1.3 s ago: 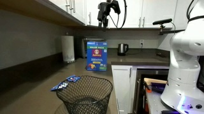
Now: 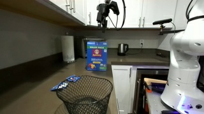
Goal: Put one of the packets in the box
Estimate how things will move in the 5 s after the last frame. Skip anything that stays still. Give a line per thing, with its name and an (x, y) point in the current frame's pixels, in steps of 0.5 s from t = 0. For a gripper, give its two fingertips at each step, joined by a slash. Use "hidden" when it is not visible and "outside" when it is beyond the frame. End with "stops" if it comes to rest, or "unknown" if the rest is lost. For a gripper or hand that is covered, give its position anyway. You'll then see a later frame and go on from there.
blue snack packet: (73, 79) (73, 79) (73, 79) (73, 79) (73, 79) (73, 79) (73, 79) (73, 79) (73, 79) (74, 78) (80, 72)
gripper: (103, 33)/(99, 30) (103, 34)/(99, 32) (101, 41)/(98, 39) (93, 50)/(89, 51) (89, 55)/(84, 57) (89, 57)/(84, 58) (86, 59)/(81, 63) (78, 66)/(72, 70) (75, 76)/(69, 80) (73, 78)/(70, 80) (77, 74)/(76, 75)

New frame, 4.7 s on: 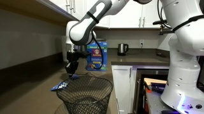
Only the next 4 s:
blue snack packet: (74, 77) (83, 70) (89, 54) (94, 40) (96, 34) (98, 34) (99, 37) (99, 39) hidden
gripper: (73, 77)/(71, 78) (80, 71)/(79, 72) (87, 58)/(86, 58) (91, 41)/(90, 41) (94, 35)/(93, 35) (97, 35)/(95, 35) (98, 38)/(97, 38) (98, 40)/(97, 40) (98, 41)/(95, 41)

